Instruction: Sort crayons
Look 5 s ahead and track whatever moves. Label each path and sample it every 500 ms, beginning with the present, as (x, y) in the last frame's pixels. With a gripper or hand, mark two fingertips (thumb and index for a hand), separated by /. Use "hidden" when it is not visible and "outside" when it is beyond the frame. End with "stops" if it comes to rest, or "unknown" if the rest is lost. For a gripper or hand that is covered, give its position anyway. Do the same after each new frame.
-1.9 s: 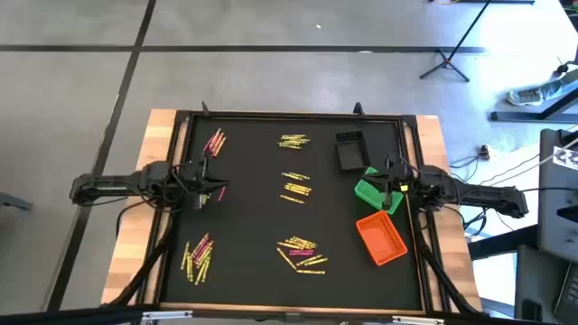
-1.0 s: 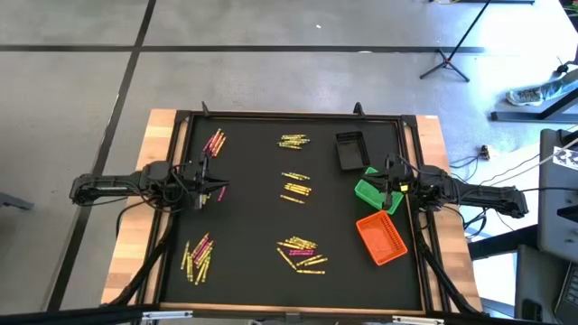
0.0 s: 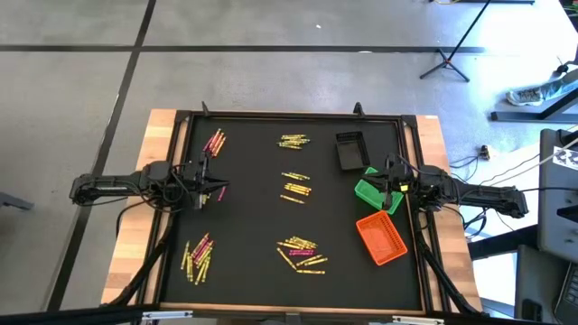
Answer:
left gripper: (229, 181)/(229, 183) (229, 181)/(229, 183) (226, 167)/(227, 169) (225, 154)/(227, 156) (226, 144)/(228, 149) (229, 143)/(233, 149) (224, 143)/(231, 149) (219, 143)/(227, 148) stops
right gripper: (360, 178)/(361, 175) (360, 178)/(361, 175) (364, 169)/(365, 166) (367, 158)/(369, 155) (375, 141)/(377, 139) (385, 133)/(387, 131) (377, 130)/(380, 128) (368, 129)/(371, 127) (365, 129)/(369, 125) (362, 128)/(366, 124) (360, 128)/(365, 124)

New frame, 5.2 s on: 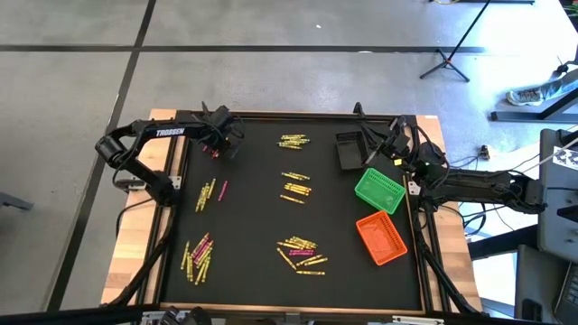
yellow crayon: (219, 146) (219, 147) hidden (266, 134) (282, 147) (288, 160) (290, 163) (302, 153) hidden hidden hidden
left gripper: (217, 147)/(222, 150) (220, 146)/(223, 148) (231, 141)/(234, 144) (258, 135)/(259, 138) (282, 146)/(282, 149) (290, 158)/(290, 162) (292, 161)/(292, 165) (290, 155)/(292, 165) (288, 152)/(291, 163) (286, 149)/(289, 161) (284, 147)/(288, 159)
right gripper: (360, 128)/(365, 124) (360, 128)/(364, 124) (358, 128)/(362, 123) (340, 136)/(346, 127) (321, 150)/(319, 136) (303, 166)/(303, 149) (295, 165)/(295, 159) (302, 153)/(303, 151) (316, 150)/(317, 148) (330, 150)/(331, 147) (344, 149)/(346, 146)

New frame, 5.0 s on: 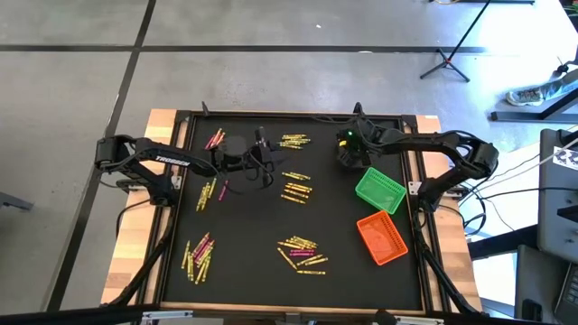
pink crayon: (217, 147) (217, 147) hidden hidden hidden (219, 148) (221, 149) (225, 148) (239, 145) (272, 148) (288, 156)
left gripper: (284, 147)/(288, 159) (278, 144)/(284, 158) (253, 140)/(260, 152) (239, 140)/(248, 150) (225, 141)/(235, 149) (218, 143)/(226, 148) (220, 146)/(225, 149) (224, 145)/(228, 147) (239, 142)/(242, 145) (274, 146)/(274, 150) (293, 155)/(293, 157)
right gripper: (344, 149)/(346, 146) (344, 149)/(349, 144) (315, 118)/(321, 109) (319, 121)/(325, 112) (322, 125)/(330, 114) (324, 126)/(332, 116) (324, 126)/(332, 116) (322, 127)/(326, 113) (314, 132)/(313, 114) (302, 150)/(305, 137) (296, 157)/(297, 144)

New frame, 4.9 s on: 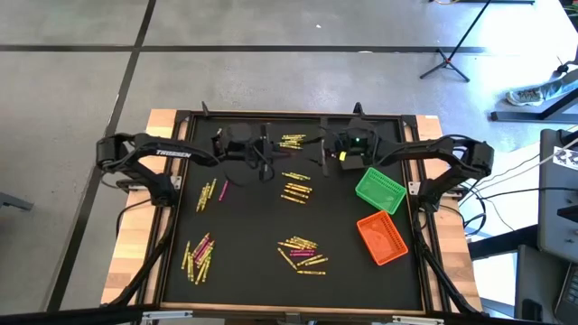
pink crayon: (287, 155) (291, 160) (291, 159) (311, 144) hidden hidden hidden (379, 191) stops
left gripper: (292, 153)/(292, 156) (297, 159)/(297, 162) (296, 157)/(296, 161) (293, 151)/(294, 162) (292, 151)/(294, 163) (291, 151)/(294, 164) (290, 152)/(294, 164) (290, 152)/(294, 164) (288, 149)/(292, 163) (276, 145)/(282, 158) (253, 138)/(262, 149)
right gripper: (297, 156)/(298, 143) (294, 161)/(292, 151) (294, 160)/(294, 156) (307, 146)/(307, 144) (329, 160)/(330, 157) (350, 174)/(352, 171) (372, 188)/(375, 185) (370, 189)/(377, 183) (333, 150)/(334, 141) (320, 140)/(327, 130) (320, 141)/(326, 130)

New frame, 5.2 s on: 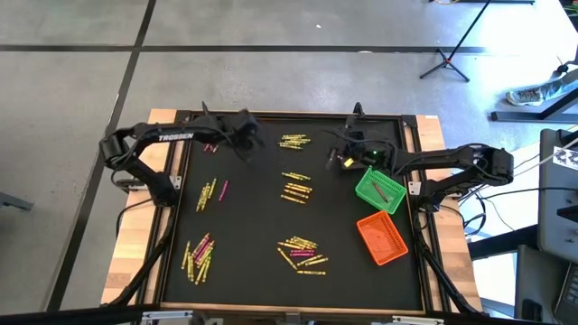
left gripper: (242, 135)/(251, 145) (223, 133)/(233, 140) (219, 135)/(228, 141) (220, 138)/(228, 142) (222, 140)/(227, 143) (222, 136)/(227, 139) (227, 131)/(235, 137) (221, 134)/(230, 139) (216, 136)/(224, 141) stops

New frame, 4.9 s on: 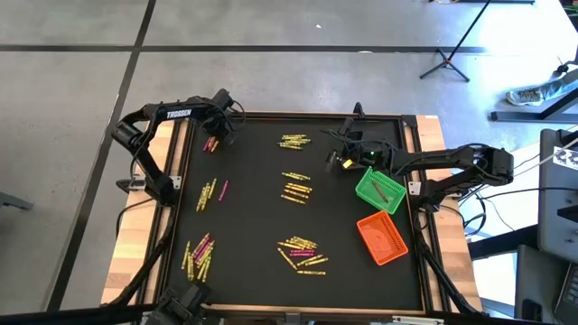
yellow crayon: (217, 142) (217, 143) (217, 144) (224, 144) (255, 142) (277, 148) (289, 153) (291, 153) (292, 153) (320, 127) hidden
left gripper: (215, 137)/(222, 141) (217, 138)/(222, 141) (218, 139)/(223, 142) (226, 140)/(229, 143) (257, 140)/(258, 143) (281, 147)/(280, 150) (294, 153)/(294, 156) (297, 153)/(297, 155) (297, 149)/(296, 160) (280, 140)/(284, 154) (277, 139)/(282, 153)
right gripper: (321, 138)/(326, 129) (321, 138)/(326, 129) (321, 138)/(326, 129) (320, 138)/(326, 129) (319, 140)/(324, 131) (314, 148)/(315, 137) (300, 160)/(302, 146) (294, 160)/(295, 151) (294, 156)/(294, 153) (321, 131)/(323, 128) (340, 144)/(342, 141)
gloved human hand: outside outside outside outside outside outside outside outside outside (4, 175)/(13, 169) (37, 48)/(45, 42)

